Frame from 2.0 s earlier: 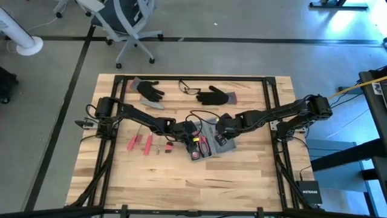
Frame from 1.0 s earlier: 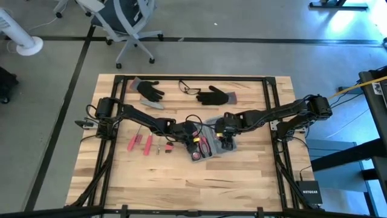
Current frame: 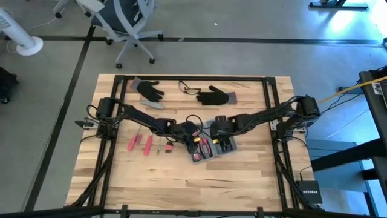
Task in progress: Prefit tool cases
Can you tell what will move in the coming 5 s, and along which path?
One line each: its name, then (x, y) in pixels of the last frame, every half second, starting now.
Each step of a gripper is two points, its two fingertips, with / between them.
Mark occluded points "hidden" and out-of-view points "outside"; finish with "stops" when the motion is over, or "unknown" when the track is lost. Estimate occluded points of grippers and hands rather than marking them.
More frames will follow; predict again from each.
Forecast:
gray tool case: (211, 138) (211, 138) (212, 138) (216, 139) (222, 140) stops
pink tape measure: (193, 133) (193, 133) (194, 133) (197, 133) (203, 134) (204, 134) (204, 134) hidden hidden hidden hidden
pink-handled pliers: (204, 145) (204, 145) (205, 145) (210, 145) (216, 145) stops
black tape roll with pink center: (197, 157) (197, 157) (199, 156) (204, 156) (210, 158) stops
robot's left gripper: (196, 145)/(196, 145) (196, 144)/(196, 144) (199, 143)/(199, 143) (204, 142)/(204, 142) (213, 142)/(213, 142) (201, 143)/(201, 143) (174, 133)/(174, 133) (168, 139)/(168, 139) stops
robot's right gripper: (218, 142)/(216, 133) (220, 141)/(218, 136) (221, 139)/(220, 136) (220, 133)/(220, 131) (229, 124)/(228, 121) (219, 115)/(219, 112) (195, 126)/(194, 123) (182, 149)/(181, 148) (182, 149)/(181, 149) (183, 148)/(179, 144) (188, 148)/(188, 148)

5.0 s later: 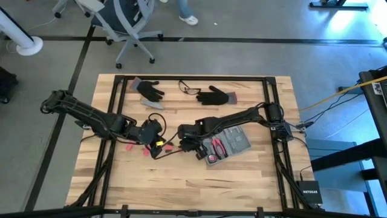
robot's left gripper: (165, 141)/(165, 141) (165, 141)/(165, 141) (165, 139)/(165, 139) (165, 139)/(165, 139) (165, 139)/(165, 139) (177, 146)/(177, 146) (191, 154)/(191, 154) (198, 145)/(198, 145) (196, 148)/(196, 148) (200, 149)/(200, 149) (201, 148)/(201, 148)
robot's right gripper: (188, 148)/(188, 148) (191, 150)/(191, 150) (187, 150)/(187, 150) (183, 146)/(183, 146) (193, 143)/(193, 142) (213, 129)/(213, 129) (217, 148)/(217, 147) (215, 145)/(219, 141) (215, 144)/(219, 140) (214, 145)/(219, 141) (216, 148)/(221, 144)

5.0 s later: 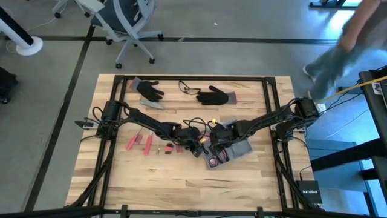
robot's left gripper: (201, 148)/(201, 148) (200, 149)/(200, 149) (200, 150)/(200, 150) (201, 157)/(201, 157) (195, 140)/(195, 140) (195, 143)/(195, 143) (195, 143)/(195, 143) (196, 138)/(196, 138) (194, 132)/(194, 132) (190, 139)/(190, 139) (184, 145)/(184, 145)
robot's right gripper: (216, 148)/(221, 144) (214, 151)/(219, 147) (213, 151)/(219, 148) (214, 150)/(219, 147) (213, 149)/(219, 146) (214, 148)/(219, 147) (213, 145)/(213, 145) (210, 141)/(211, 141) (213, 130)/(213, 130) (210, 124)/(210, 124) (216, 139)/(216, 139)

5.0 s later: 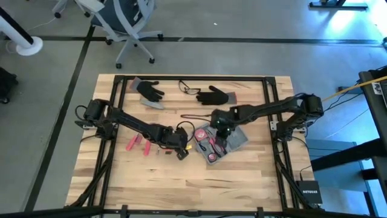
gray tool case: (220, 138) (220, 138) (220, 138) (220, 138) (221, 138) (219, 131) stops
black tape roll with pink center: (212, 157) (212, 157) (212, 157) (213, 157) (216, 159) (221, 153) stops
robot's left gripper: (184, 145)/(184, 145) (184, 136)/(184, 136) (190, 140)/(190, 140) (193, 147)/(193, 147) (196, 144)/(196, 144) (197, 144)/(197, 144) (194, 144)/(194, 144) (189, 142)/(189, 142) (185, 145)/(185, 145) (181, 145)/(181, 145) (180, 146)/(180, 146)
robot's right gripper: (216, 139)/(216, 139) (209, 134)/(209, 134) (208, 131)/(208, 131) (205, 129)/(205, 129) (205, 134)/(205, 134) (201, 135)/(201, 135) (205, 128)/(205, 128) (203, 145)/(204, 137) (197, 146)/(198, 135) (198, 142)/(201, 132) (201, 133)/(205, 124)

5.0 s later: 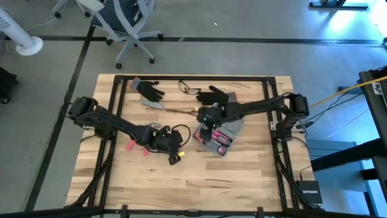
pink tape measure: (200, 136) (200, 136) (201, 136) (202, 140) (207, 148) (210, 151) (210, 151) hidden hidden hidden hidden
pink-handled pliers: (220, 137) (220, 137) (220, 138) (222, 140) (224, 144) (224, 144) hidden hidden hidden hidden hidden
black tape roll with pink center: (222, 150) (222, 150) (223, 151) (226, 152) (227, 157) (227, 157) hidden (227, 157) hidden (225, 155) (224, 155)
robot's left gripper: (180, 146)/(180, 146) (194, 147)/(194, 147) (195, 148)/(195, 148) (195, 146)/(195, 146) (196, 145)/(196, 145) (196, 147)/(196, 147) stops
robot's right gripper: (201, 133)/(205, 124) (208, 125)/(208, 125) (204, 129)/(204, 129) (203, 133)/(203, 133) (201, 144)/(201, 144) (205, 143)/(205, 143) (211, 154)/(211, 153) (211, 163)/(212, 150) (209, 160)/(214, 151) (208, 153)/(212, 146) (209, 149)/(210, 148)

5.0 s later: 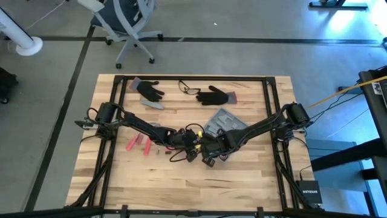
pink tape measure: hidden hidden (198, 144) (152, 177) (140, 184) (140, 184) (140, 184) hidden hidden (183, 160) (190, 143)
robot's left gripper: (196, 149)/(196, 149) (199, 147)/(199, 147) (184, 129)/(184, 129) (167, 117)/(167, 117) (144, 160)/(144, 160) (136, 190)/(136, 190) (137, 186)/(137, 186) (140, 188)/(140, 188) (157, 172)/(157, 172) (183, 166)/(183, 166) (192, 147)/(192, 147)
robot's right gripper: (209, 150)/(210, 148) (210, 148)/(211, 146) (208, 148)/(208, 148) (196, 146)/(196, 146) (204, 142)/(204, 142) (202, 138)/(202, 138) (203, 139)/(203, 139) (205, 139)/(205, 139) (217, 126)/(217, 126) (230, 120)/(230, 120) (230, 118)/(230, 118)

